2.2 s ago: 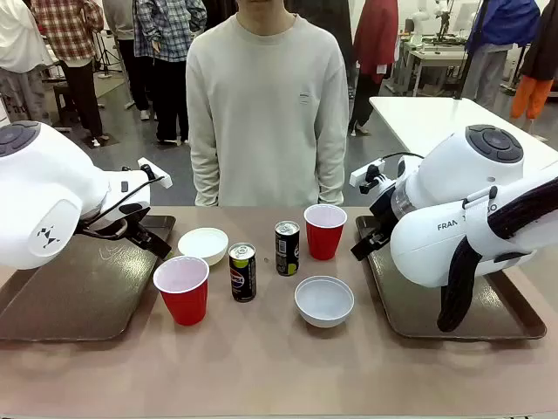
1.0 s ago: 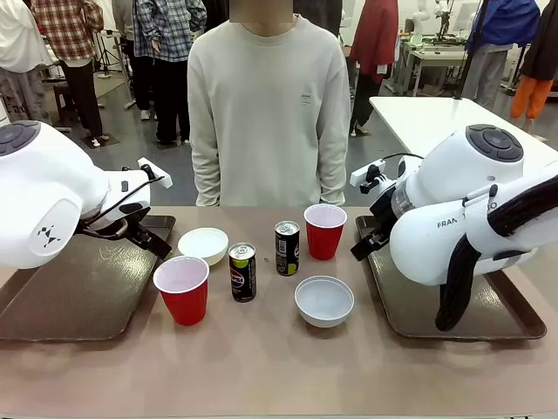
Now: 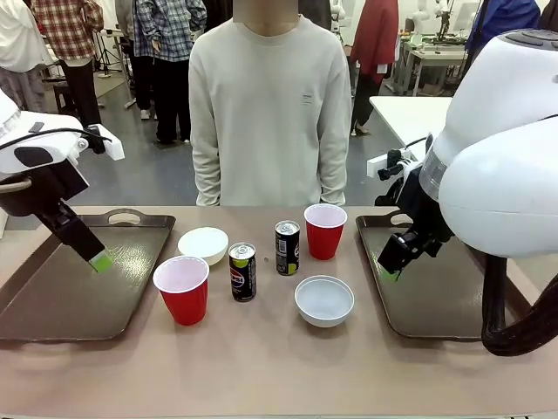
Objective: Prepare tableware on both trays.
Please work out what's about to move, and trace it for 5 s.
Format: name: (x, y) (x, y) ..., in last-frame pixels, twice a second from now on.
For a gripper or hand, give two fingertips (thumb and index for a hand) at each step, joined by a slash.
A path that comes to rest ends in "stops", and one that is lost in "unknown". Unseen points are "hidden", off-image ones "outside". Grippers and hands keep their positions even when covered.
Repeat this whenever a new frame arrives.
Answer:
black Pepsi can: (242, 272) (242, 272) (242, 272) (242, 272) (242, 272) (243, 270) (246, 259) (249, 227) (250, 138) (208, 171) (93, 245)
hand on the left: outside outside outside outside (224, 184)/(219, 192) (236, 199)/(224, 213) (251, 223)/(227, 236) (258, 218)/(239, 231) (237, 124)/(271, 141) (202, 156)/(215, 173) (110, 237)/(70, 230)
robot's left gripper: (104, 267)/(80, 242) (94, 234)/(81, 230) (34, 186)/(53, 216) (65, 206)/(72, 236) (59, 210)/(62, 240) stops
robot's right gripper: (427, 255)/(389, 277) (431, 226)/(416, 231) (488, 198)/(534, 175) (434, 228)/(461, 194) (436, 230)/(454, 194) (435, 234)/(453, 197) (372, 232)/(349, 200) (354, 270)/(313, 251) (363, 280)/(317, 264) (386, 285)/(341, 276) (399, 293)/(355, 288)

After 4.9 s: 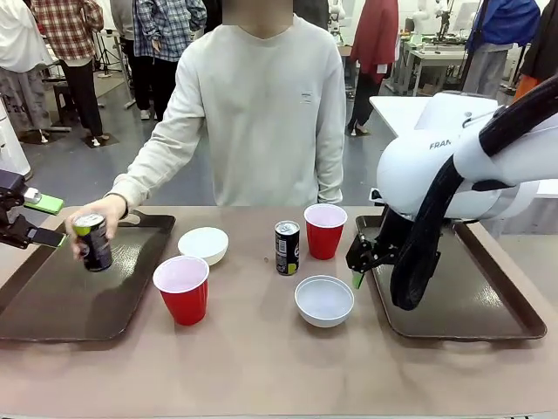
black Pepsi can: (93, 243) (91, 255) stops
black Pepsi can: (287, 248) (287, 248) (287, 248) (287, 248) (287, 248) (287, 248) (283, 240) (264, 203) (355, 191) (421, 230) (428, 242)
light grey bowl: (324, 301) (324, 301) (324, 301) (323, 302) (326, 316) (340, 351) (363, 362) (362, 368) (383, 342) (408, 357) (417, 365)
hand on the left: (110, 237)/(70, 230) (110, 239)/(72, 230) (190, 182)/(187, 191) outside outside outside outside outside outside outside outside
hand on the right: outside outside outside outside (280, 211)/(292, 218) (265, 222)/(289, 224) (271, 242)/(298, 256) (263, 194)/(270, 208) (346, 191)/(364, 192) (403, 227)/(431, 223) (411, 208)/(428, 209)
robot's right gripper: (401, 292)/(356, 285) (388, 293)/(346, 291) (355, 292)/(328, 291) (350, 296)/(335, 296) (342, 301)/(340, 300) (372, 352)/(370, 351) (398, 369)/(396, 368) (397, 373)/(395, 372) (423, 359)/(420, 359) (447, 324)/(444, 324) (468, 387)/(464, 387)

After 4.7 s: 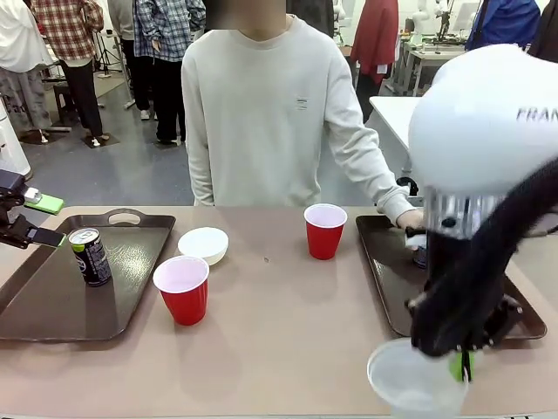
light grey bowl: (418, 380) (416, 356) (430, 296) (438, 271) (435, 273) (429, 279) (428, 285) (432, 288) stops
red plastic cup: (182, 290) (182, 290) (182, 290) (182, 290) (182, 290) (182, 290) (182, 290) (182, 290) (182, 290) (178, 293) (173, 298)
hand on the left: outside outside outside outside outside outside outside outside (217, 182)/(217, 193) (217, 214)/(208, 222) (216, 254)/(196, 258)
hand on the right: (410, 232)/(439, 231) (411, 192)/(420, 195) outside outside outside outside outside outside outside outside outside
robot's right gripper: (461, 373)/(458, 373) (464, 374)/(461, 374) (463, 293)/(461, 293) (472, 268)/(470, 268) (468, 254)/(466, 253) (457, 283)/(456, 283) (473, 278)/(432, 274) (470, 275)/(435, 272) (431, 225)/(402, 220) (449, 232)/(444, 189) (464, 264)/(455, 216)

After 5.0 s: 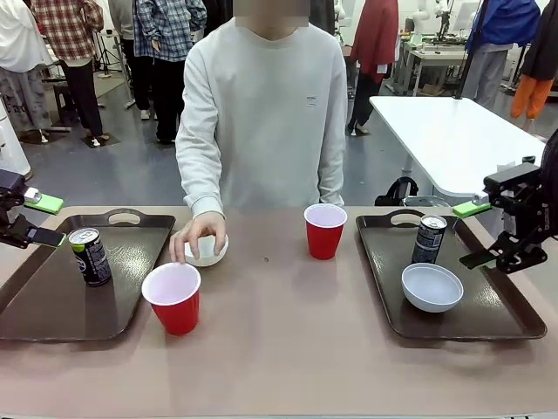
red plastic cup: (173, 298) (172, 301) (191, 259) (235, 158) (258, 92) (228, 150) (154, 205) (121, 227) stops
hand on the left: (216, 254)/(196, 258) (208, 276)/(158, 276) (208, 245)/(171, 257) (221, 147)/(250, 182) (237, 96)/(281, 105) (215, 143)/(225, 160) (163, 194)/(138, 203) (130, 203)/(102, 203) outside outside outside
robot's left gripper: (60, 211)/(63, 241) (60, 211)/(63, 241) (79, 201)/(71, 227) (69, 243)/(40, 249) outside outside outside (50, 240)/(19, 240) (31, 234)/outside (110, 222)/(66, 220) (178, 195)/(139, 194)

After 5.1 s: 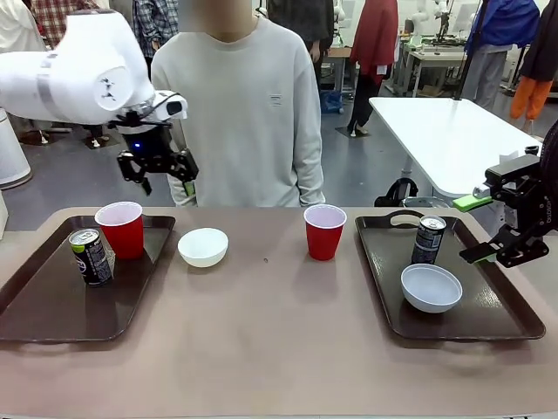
red plastic cup: (324, 231) (324, 231) (324, 231) (324, 231) (324, 231) (325, 232) (325, 231) (317, 216) (292, 174) (268, 132) (322, 170)
white bowl: (203, 247) (203, 247) (203, 247) (203, 247) (203, 247) (204, 247) (207, 248) (206, 246) (183, 225) (160, 205) (141, 227)
hand on the right: outside outside outside (308, 178)/(305, 197) (318, 218)/(351, 238) (312, 223)/(344, 235) (311, 221)/(343, 235) (305, 207)/(332, 223) (295, 169)/(292, 188) (286, 131)/(253, 153) (322, 169)/(318, 179)
robot's left gripper: (188, 194)/(150, 194) (197, 193)/(159, 193) (201, 214)/(165, 214) (202, 228)/(166, 227) (203, 241)/(168, 240) (193, 247)/(182, 247) (190, 250)/(186, 250) (188, 242)/(187, 242) (159, 210)/(157, 210) (133, 203)/(131, 204) (133, 206)/(131, 207)

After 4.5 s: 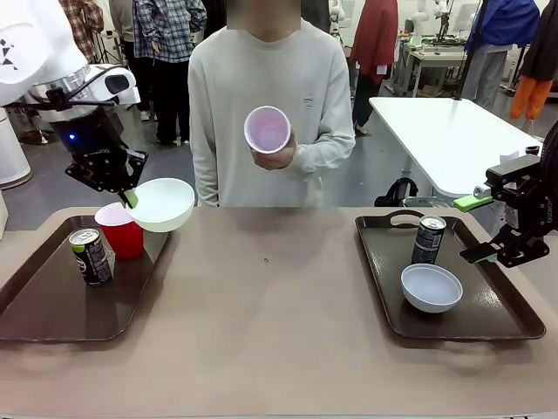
red plastic cup: (268, 132) (322, 170) (377, 209) (398, 224) stops
white bowl: (160, 205) (141, 227) (121, 248) (103, 273) (96, 290) (90, 296) stops
hand on the right: (286, 131)/(253, 153) (322, 169)/(318, 179) (358, 207)/(384, 206) (381, 211)/(402, 207) outside outside outside outside outside outside outside
robot's left gripper: (133, 203)/(131, 204) (133, 206)/(131, 207) (103, 239)/(101, 239) (73, 274)/(71, 274) (71, 290)/(59, 291) (84, 280)/(47, 280) (119, 236)/(80, 238) (166, 159)/(149, 185) (142, 170)/(130, 218) (125, 176)/(106, 225) (130, 179)/(111, 227)

